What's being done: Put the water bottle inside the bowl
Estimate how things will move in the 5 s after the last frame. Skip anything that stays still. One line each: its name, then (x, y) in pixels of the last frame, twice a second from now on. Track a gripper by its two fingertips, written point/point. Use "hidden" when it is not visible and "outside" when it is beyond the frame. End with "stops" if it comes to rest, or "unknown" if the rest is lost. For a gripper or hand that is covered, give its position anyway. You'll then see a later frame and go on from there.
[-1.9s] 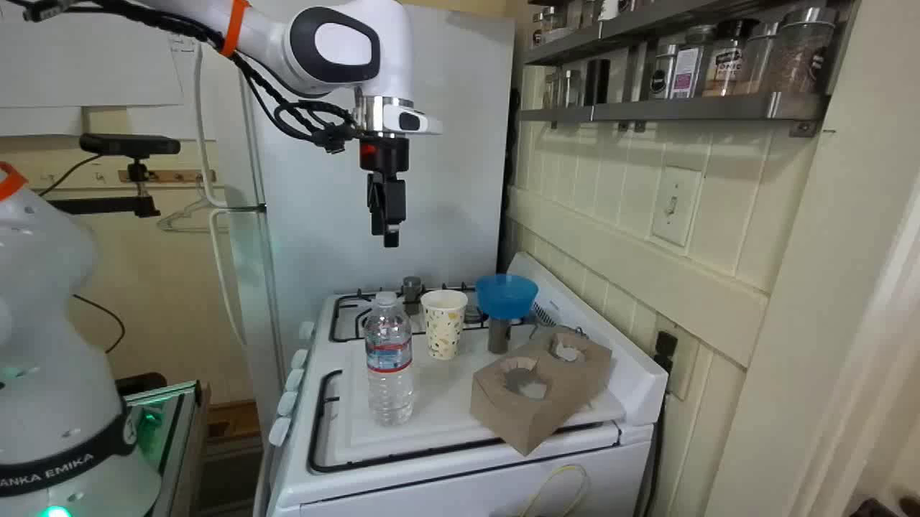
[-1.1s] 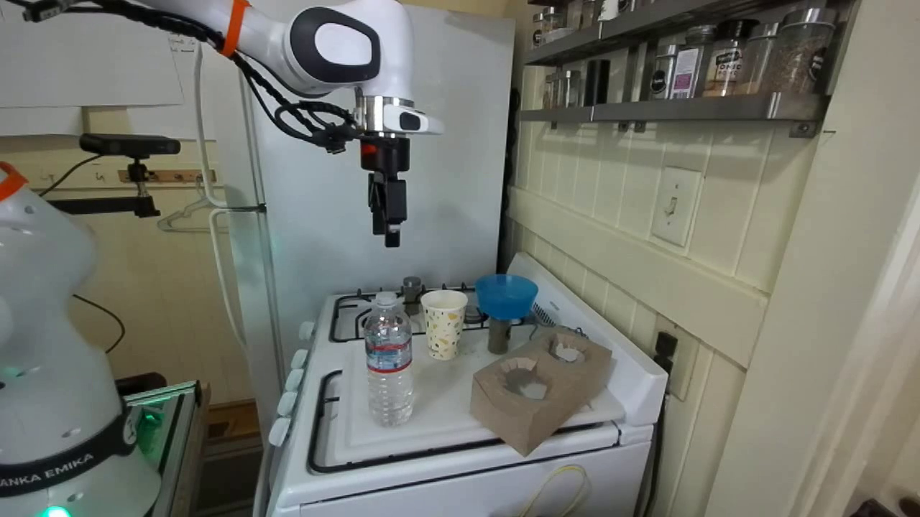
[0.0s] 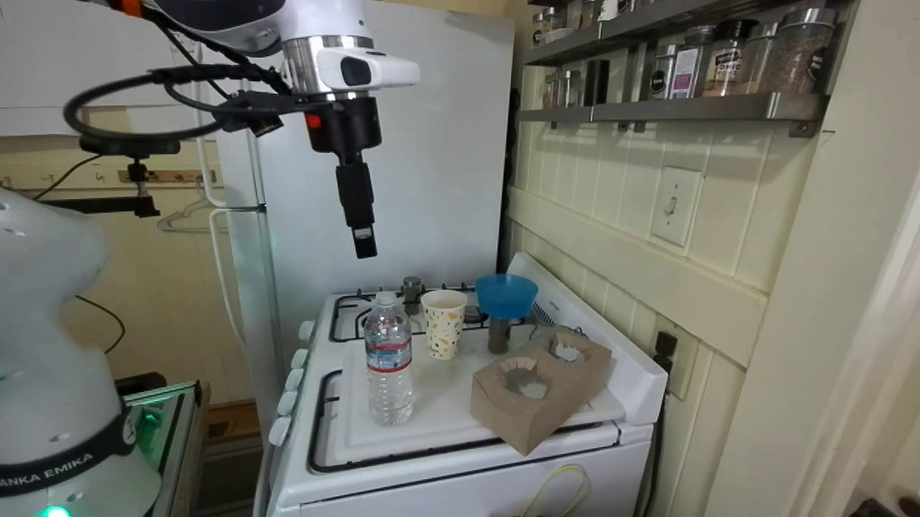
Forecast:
clear plastic water bottle: (390, 363) (390, 363) (390, 363) (390, 363) (390, 363) (390, 363) (390, 363) (390, 363) (390, 363) (391, 363) (423, 326)
gripper: (369, 257)/(365, 236) (366, 261)/(365, 240) (369, 292)/(368, 266) (390, 294)/(385, 269) (386, 305)/(382, 280) (383, 314)/(381, 296) (383, 317)/(381, 297) (385, 317)/(384, 298) (391, 307)/(390, 297) (392, 307)/(391, 296) (419, 265)/(416, 257)

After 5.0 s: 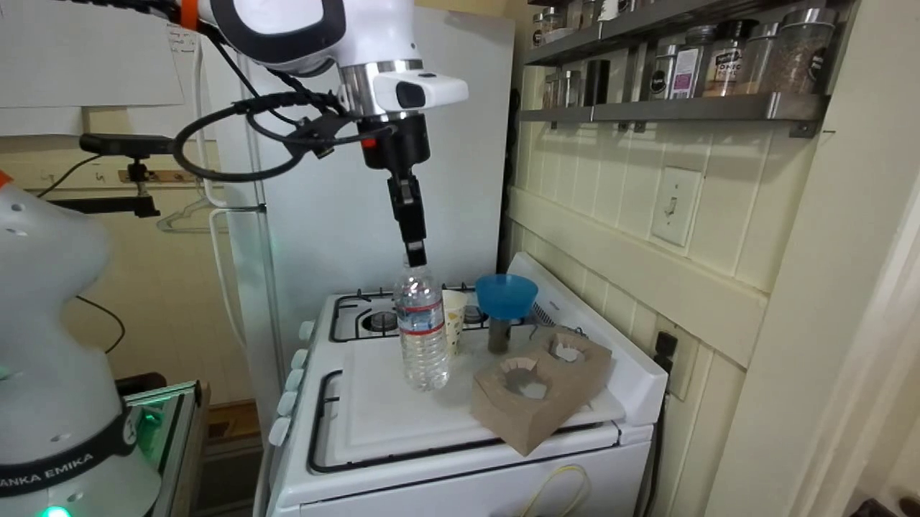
clear plastic water bottle: (423, 326) (437, 264) (468, 221) (498, 183) (506, 189) (513, 195) (512, 196) (506, 196) (507, 210) (508, 224) (508, 236)
gripper: (419, 265)/(416, 257) (438, 191)/(432, 186) (460, 175)/(452, 172) (496, 113)/(486, 114) (500, 127)/(490, 126) (523, 142)/(513, 139) (518, 136)/(509, 133) (517, 139)/(509, 137) (517, 162)/(510, 159) (516, 172)/(509, 168) (518, 184)/(511, 180)

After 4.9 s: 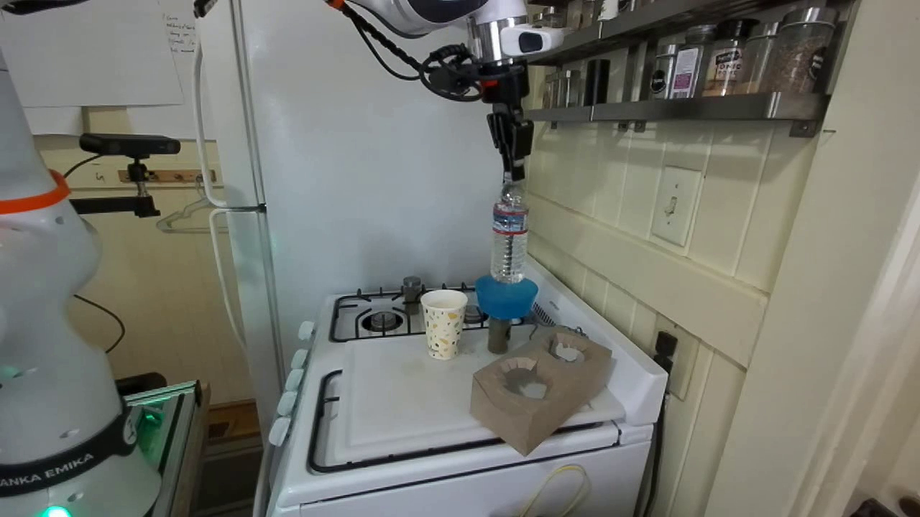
clear plastic water bottle: (509, 234) (506, 239) (504, 245) (504, 248) (507, 251) (507, 253) stops
gripper: (519, 180)/(513, 176) (517, 188)/(511, 184) (515, 194)/(509, 190) (517, 197)/(511, 192) (519, 201)/(514, 196) (518, 203)/(513, 199) (518, 204)/(513, 199) (517, 205)/(512, 201) stops

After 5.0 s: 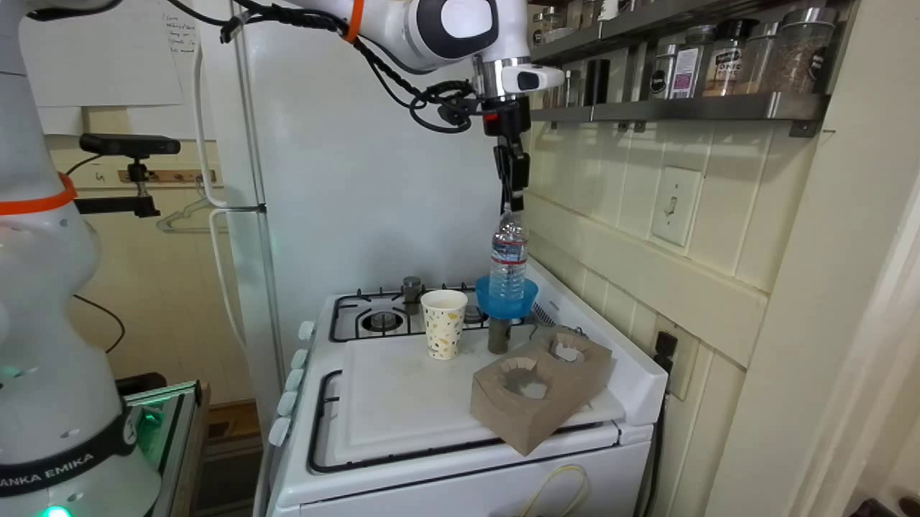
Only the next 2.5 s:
gripper: (519, 211)/(514, 207) (518, 211)/(513, 207) (517, 211)/(513, 207) (517, 212)/(512, 207) (522, 206)/(509, 196) (523, 184)/(510, 174)

